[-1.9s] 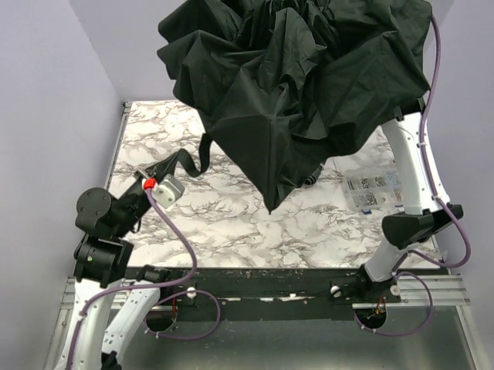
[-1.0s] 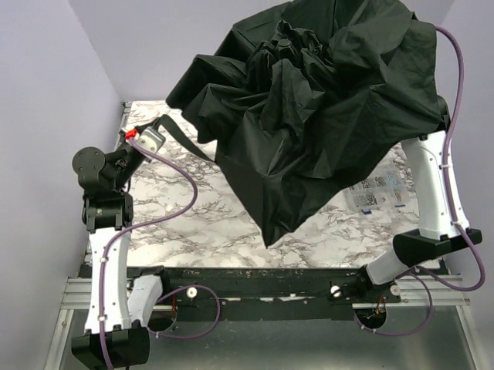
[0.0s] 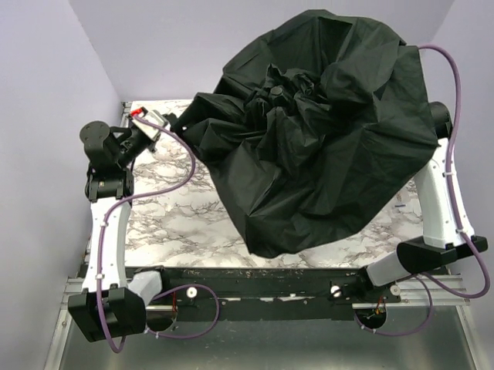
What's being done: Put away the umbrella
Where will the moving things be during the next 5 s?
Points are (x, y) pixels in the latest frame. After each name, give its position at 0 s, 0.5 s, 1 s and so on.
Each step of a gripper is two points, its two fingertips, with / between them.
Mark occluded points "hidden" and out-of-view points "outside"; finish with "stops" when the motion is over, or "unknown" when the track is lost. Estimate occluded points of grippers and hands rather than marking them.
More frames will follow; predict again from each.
black folding umbrella: (309, 135) (287, 162) (277, 175) (266, 194) (266, 199) (256, 212) (246, 214) (239, 212) (244, 198) (245, 185) (246, 183)
robot's left gripper: (167, 115)/(168, 115) (180, 119)/(181, 119) (192, 125)/(192, 125) (205, 136)/(205, 137) (205, 150)/(206, 150) (210, 141)/(210, 141) (215, 141)/(215, 141) (219, 143)/(219, 143) (233, 131)/(233, 131) (235, 132)/(235, 132) (230, 129)/(230, 130)
robot's right gripper: (298, 132)/(298, 130) (280, 174)/(279, 172) (272, 192)/(271, 190) (272, 211)/(271, 209) (271, 210)/(270, 208) (268, 224)/(267, 222) (265, 228)/(264, 226) (260, 234)/(259, 232) (263, 213)/(263, 211) (267, 207)/(267, 206) (267, 208)/(267, 207)

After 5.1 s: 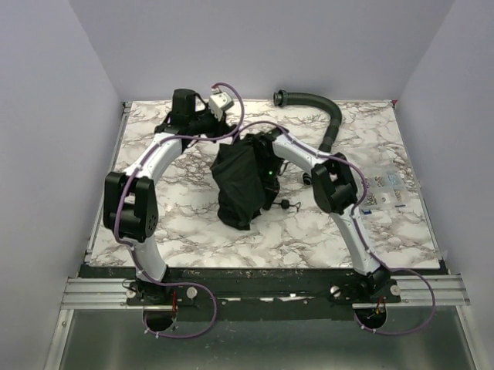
robot's left gripper: (231, 129)/(231, 129) (219, 100)/(232, 111) (236, 154)/(245, 169) (252, 160)/(252, 161) (237, 131)/(248, 147) (235, 180)/(239, 192) (240, 188)/(242, 195) (239, 166)/(244, 178) (209, 134)/(220, 144) (191, 143)/(203, 147) (211, 156)/(220, 160)
robot's right gripper: (267, 208)/(267, 207) (268, 212)/(268, 209) (268, 214)/(268, 209) (271, 215)/(270, 210) (271, 216)/(270, 210) (272, 217)/(270, 210) (273, 212)/(269, 198) (283, 196)/(277, 177) (263, 199)/(256, 178) (229, 178)/(231, 174) (249, 186)/(251, 182)

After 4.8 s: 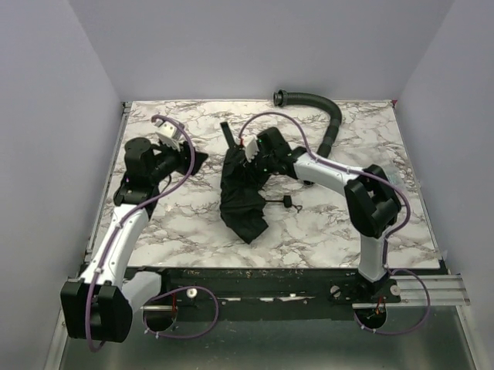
robot's left gripper: (196, 148)/(207, 153) (234, 171)/(237, 171) (238, 186)/(238, 186) (237, 187)/(238, 187) (239, 173)/(244, 173) (204, 164)/(212, 163) (178, 159)/(200, 167) (218, 198)/(226, 217) (209, 181)/(223, 188) (214, 155)/(224, 151) (223, 156)/(232, 152)
robot's right gripper: (245, 184)/(248, 181) (249, 196)/(252, 185) (244, 217)/(242, 210) (251, 218)/(251, 217) (254, 233)/(244, 218) (241, 213)/(239, 187) (241, 214)/(240, 191) (244, 205)/(242, 198) (251, 217)/(245, 199) (258, 225)/(252, 209) (257, 225)/(251, 210)

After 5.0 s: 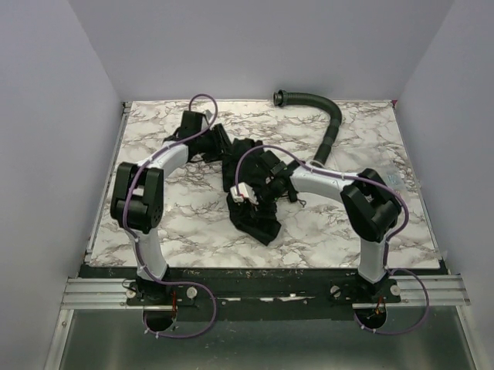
black folding umbrella: (252, 190) (252, 191) (254, 193) (260, 199) (266, 204) (264, 203) (268, 207) (272, 210) stops
robot's left gripper: (223, 157)/(232, 152) (218, 168)/(227, 164) (226, 168)/(227, 167) (241, 195)/(241, 194) (238, 196)/(245, 194) (226, 186)/(234, 183) (251, 201)/(251, 201) (257, 208)/(257, 208) stops
robot's right gripper: (257, 225)/(251, 210) (257, 226)/(251, 210) (258, 227)/(253, 212) (264, 231)/(259, 216) (274, 237)/(266, 221) (276, 238)/(266, 223) (276, 238)/(267, 223) (281, 242)/(271, 224) (285, 239)/(271, 217) (281, 248)/(279, 246) (288, 256)/(287, 254)

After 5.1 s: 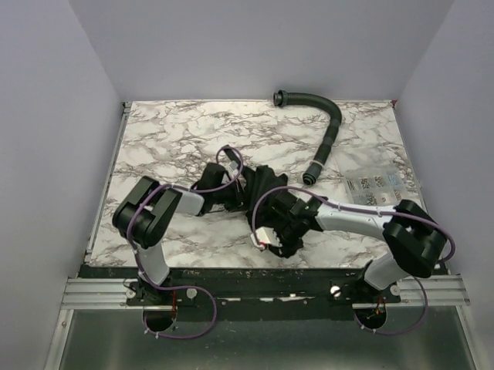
black folding umbrella: (272, 210) (270, 200) (277, 213) (277, 213) (277, 214) (277, 213) (274, 207) (275, 202) (273, 198) stops
robot's left gripper: (255, 206)/(255, 206) (260, 207)/(260, 207) (259, 206)/(260, 206) (259, 206)/(260, 206) (259, 206)/(259, 206) (259, 206)/(260, 205) (259, 205)/(259, 205) (262, 208)/(262, 207) (264, 211)/(265, 211) (243, 212)/(249, 210) (249, 199)/(254, 195)
robot's right gripper: (283, 252)/(282, 250) (270, 237)/(267, 229) (285, 255)/(272, 237) (279, 245)/(271, 218) (278, 243)/(272, 214) (281, 244)/(274, 217) (271, 230)/(268, 206) (273, 224)/(270, 202) (272, 215)/(270, 203) stops

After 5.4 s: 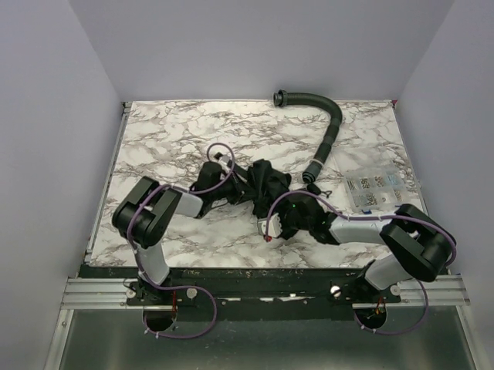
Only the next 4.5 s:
robot's left gripper: (258, 193)/(259, 193) (272, 205)/(272, 205) (264, 199)/(267, 198) (218, 168)/(234, 169) (240, 196)/(255, 219) (249, 213)/(260, 237) (257, 195)/(270, 218) (263, 197)/(274, 217) (264, 209)/(274, 225) (263, 210)/(272, 222)
robot's right gripper: (273, 218)/(270, 206) (273, 218)/(270, 200) (269, 213)/(266, 201) (266, 213)/(263, 203) (265, 212)/(263, 203) (266, 214)/(263, 205) (267, 217)/(264, 208) (270, 223)/(266, 213) (274, 225)/(268, 212) (283, 214)/(277, 201)

